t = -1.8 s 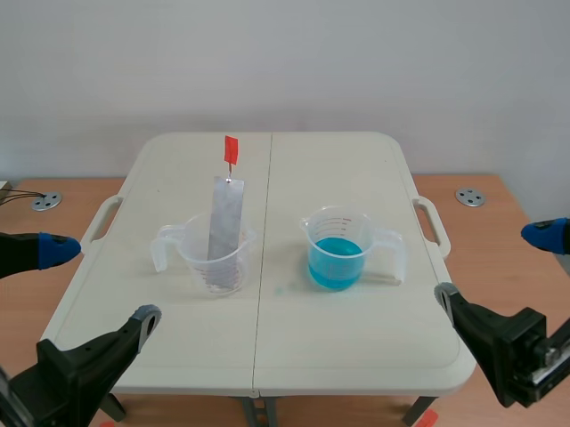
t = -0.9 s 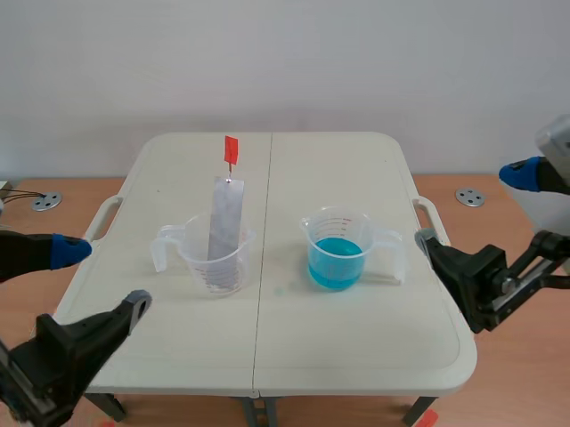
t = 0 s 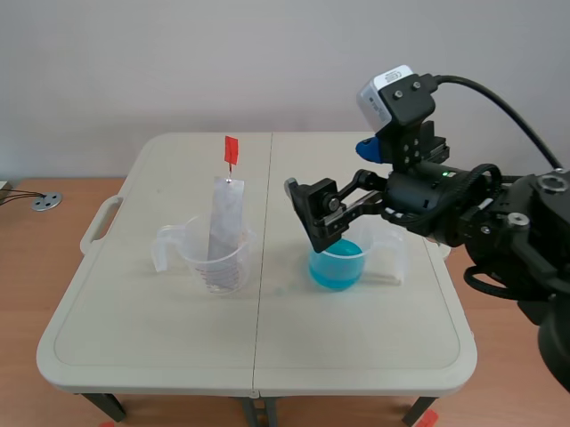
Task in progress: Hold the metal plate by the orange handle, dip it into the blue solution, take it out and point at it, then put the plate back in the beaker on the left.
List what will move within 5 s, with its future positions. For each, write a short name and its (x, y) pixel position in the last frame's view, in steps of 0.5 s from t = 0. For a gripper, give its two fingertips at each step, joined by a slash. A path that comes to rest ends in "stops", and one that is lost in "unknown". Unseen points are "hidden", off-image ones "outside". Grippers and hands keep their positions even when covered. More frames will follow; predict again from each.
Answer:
metal plate with orange handle: (225, 227) (225, 227) (225, 227) (225, 227) (225, 227) (224, 227) (214, 225) (206, 213) (197, 196) (210, 174) (257, 146)
robot's right gripper: (295, 184)/(361, 153) (247, 170)/(308, 146) (210, 160)/(271, 141) (191, 157)/(252, 143) (202, 156)/(238, 147) (216, 153)/(227, 150) (201, 153)/(202, 153) (187, 150)/(188, 150) (182, 118)/(183, 117) (170, 93)/(172, 93) (208, 33)/(210, 32)

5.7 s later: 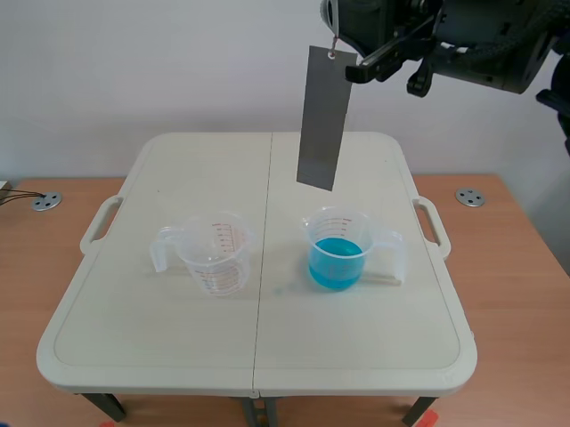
metal plate with orange handle: (324, 108) (358, 122) (370, 129) (370, 127) (370, 128) (370, 128) (370, 128) (370, 128) (369, 130) (366, 146) (355, 178)
robot's left gripper: outside (95, 239)/(95, 239) (188, 198)/(188, 198) (250, 197)/(250, 197) (291, 191)/(291, 191) (311, 191)/(311, 191) (310, 192)/(310, 192) (303, 188)/(303, 188) (195, 194)/(195, 194) (69, 243)/(69, 243) outside
robot's right gripper: (335, 6)/(337, 5) (386, 33)/(387, 32) (386, 34)/(387, 34) (386, 35)/(387, 34) (386, 35)/(387, 35) (386, 35)/(387, 35) (386, 35)/(387, 34) (386, 35)/(387, 34) (386, 36)/(387, 36) (375, 67)/(377, 66) (354, 107)/(356, 107)

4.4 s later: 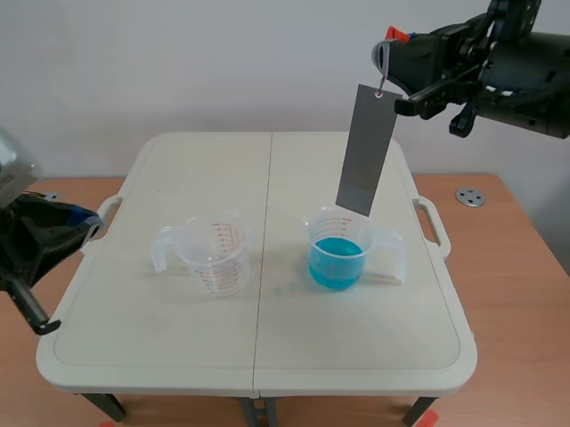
metal plate with orange handle: (368, 140) (357, 171) (347, 203) (341, 222) (342, 222) (342, 222) (342, 222) (342, 222) (342, 222) (343, 201) (345, 165)
robot's left gripper: (93, 224)/(93, 224) (3, 350)/(3, 350) outside outside outside outside outside outside outside outside outside
robot's right gripper: (383, 53)/(384, 53) (361, 100)/(362, 99) (343, 154)/(344, 153) (341, 167)/(342, 167) (341, 167)/(342, 167) (341, 169)/(342, 168) (341, 169)/(342, 168) (341, 169)/(342, 168) (341, 169)/(342, 168) (338, 150)/(339, 149) (347, 99)/(348, 98)

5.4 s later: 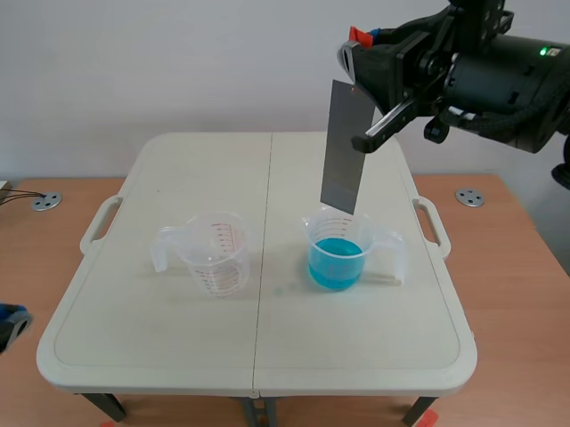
metal plate with orange handle: (346, 137) (350, 123) (352, 117) (353, 117) (352, 117) (351, 118) (352, 120) (353, 120) (352, 120) (334, 106) (279, 81)
robot's left gripper: (24, 314)/(24, 314) (111, 222)/(111, 222) (193, 191)/(193, 191) (256, 200)/(256, 200) (283, 187)/(283, 187) (291, 188)/(291, 188) (290, 188)/(290, 188) (234, 182)/(234, 182) (86, 247)/(86, 247) (52, 390)/(52, 390) outside
robot's right gripper: (352, 48)/(354, 47) (349, 22)/(351, 21) (363, 17)/(365, 16) (363, 17)/(365, 16) (363, 17)/(364, 16) (362, 21)/(364, 20) (362, 20)/(364, 19) (362, 22)/(364, 21) (362, 22)/(364, 21) outside outside

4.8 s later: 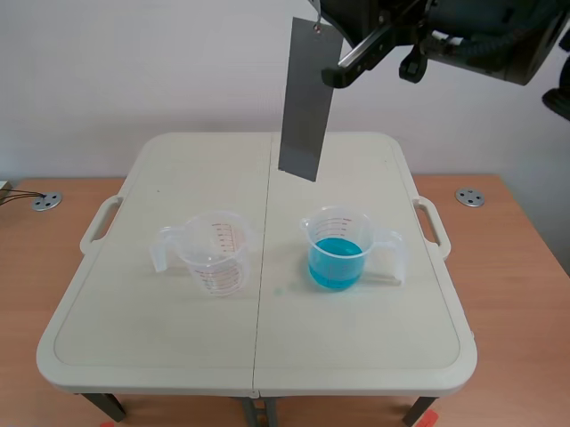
metal plate with orange handle: (309, 89) (235, 69) (205, 96) (197, 122) (187, 148) (198, 170) (205, 192) (205, 219) (207, 231) (212, 231) (220, 227)
robot's left gripper: outside outside outside outside outside outside outside outside outside outside (0, 420)/outside
robot's right gripper: outside outside outside (173, 34)/(175, 34) (162, 54)/(164, 53) (178, 91)/(180, 90) (188, 117)/(189, 116) (184, 158)/(185, 158) (188, 176)/(189, 175) (179, 191)/(202, 176) (180, 178)/(240, 148)

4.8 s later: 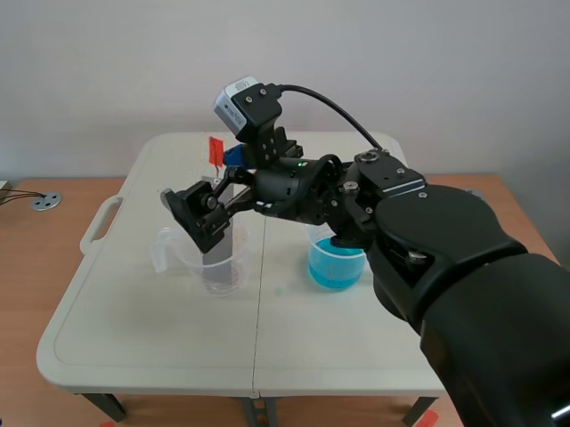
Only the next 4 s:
robot's left gripper: outside outside (22, 348)/(93, 401) (72, 244)/(138, 295) (87, 240)/(160, 301) (89, 239)/(161, 297) (92, 227)/(165, 286) stops
robot's right gripper: (172, 191)/(228, 159) (207, 158)/(267, 134) (264, 126)/(333, 98) (346, 175)/(415, 142) (386, 254)/(451, 218) (387, 258)/(452, 222) (387, 258)/(452, 222) (387, 248)/(452, 213) (387, 249)/(453, 213)

